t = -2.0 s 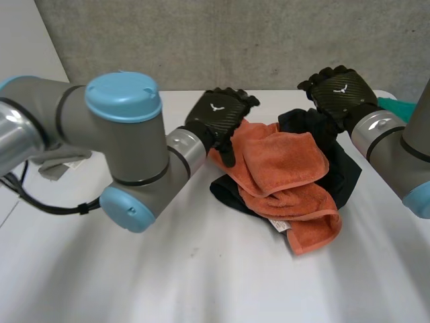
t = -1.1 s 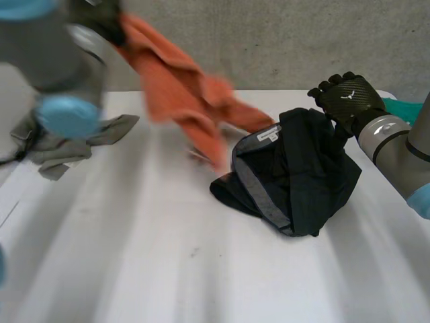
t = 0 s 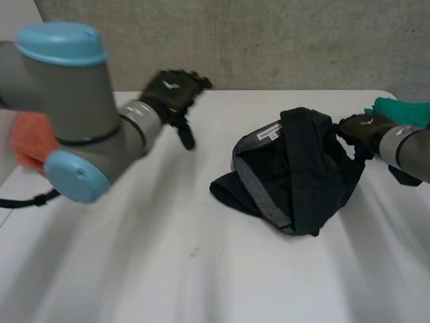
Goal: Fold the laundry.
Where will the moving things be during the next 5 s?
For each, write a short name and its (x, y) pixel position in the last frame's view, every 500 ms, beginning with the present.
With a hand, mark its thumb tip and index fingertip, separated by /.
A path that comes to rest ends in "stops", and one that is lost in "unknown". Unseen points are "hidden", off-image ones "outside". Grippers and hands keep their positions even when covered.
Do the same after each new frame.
dark navy shorts: (291, 173) (277, 171) (226, 196) (207, 155) (188, 114) (182, 116) (196, 182) (200, 178) (208, 149) (229, 171) (224, 171)
left robot hand: (190, 147)/(210, 85) (161, 131)/(177, 63) (120, 153)/(129, 87) (161, 122)/(171, 74) (202, 90)/(212, 60) (198, 88)/(211, 60) (125, 131)/(144, 81) (123, 145)/(141, 109) (150, 145)/(159, 123) (190, 189)/(198, 160) (155, 180)/(166, 154)
right robot hand: (351, 170)/(339, 134) (287, 146)/(277, 119) (227, 186)/(215, 139) (268, 180)/(252, 128) (308, 173)/(289, 116) (318, 188)/(294, 129) (281, 235)/(251, 176) (265, 219)/(244, 168) (274, 118)/(259, 77) (286, 135)/(276, 77) (267, 233)/(272, 180)

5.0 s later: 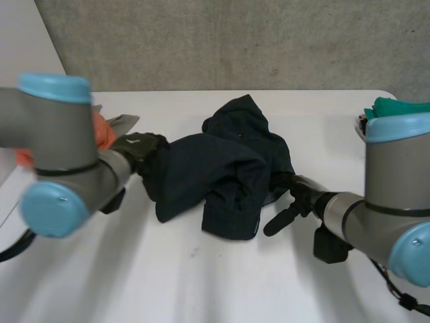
dark navy shorts: (224, 171) (228, 165) (101, 100) (110, 137) (130, 166) (191, 166) (186, 111) (189, 175) (189, 180) (189, 168) (188, 139)
left robot hand: (155, 180)/(166, 154) (165, 167)/(171, 143) outside outside (96, 67)/(109, 55) (115, 132)/(126, 118) (71, 35)/(81, 11) (125, 93)/(127, 36) (119, 171)/(129, 124) (121, 225)/(138, 185) (91, 142)/(108, 112)
right robot hand: (267, 233)/(272, 180) (270, 205)/(274, 182) outside outside (202, 213)/(194, 187) (273, 177)/(258, 150) (323, 58)/(305, 24) (263, 104)/(256, 45) (279, 163)/(260, 111) (287, 213)/(266, 178) (318, 144)/(298, 113)

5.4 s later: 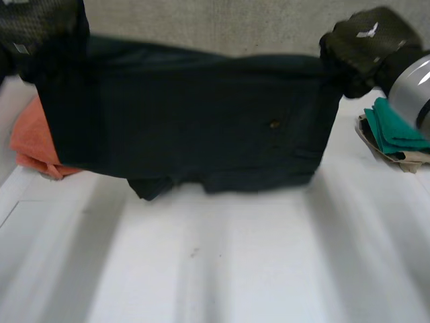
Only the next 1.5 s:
dark navy shorts: (188, 116) (217, 127) (205, 56) (232, 150)
left robot hand: (67, 75)/(85, 54) (133, 67)/(142, 46) (121, 64)/(130, 42) (161, 196)/(173, 170)
right robot hand: (343, 90)/(325, 61) (314, 88)/(302, 61) (318, 71)/(307, 45) (306, 187)/(292, 165)

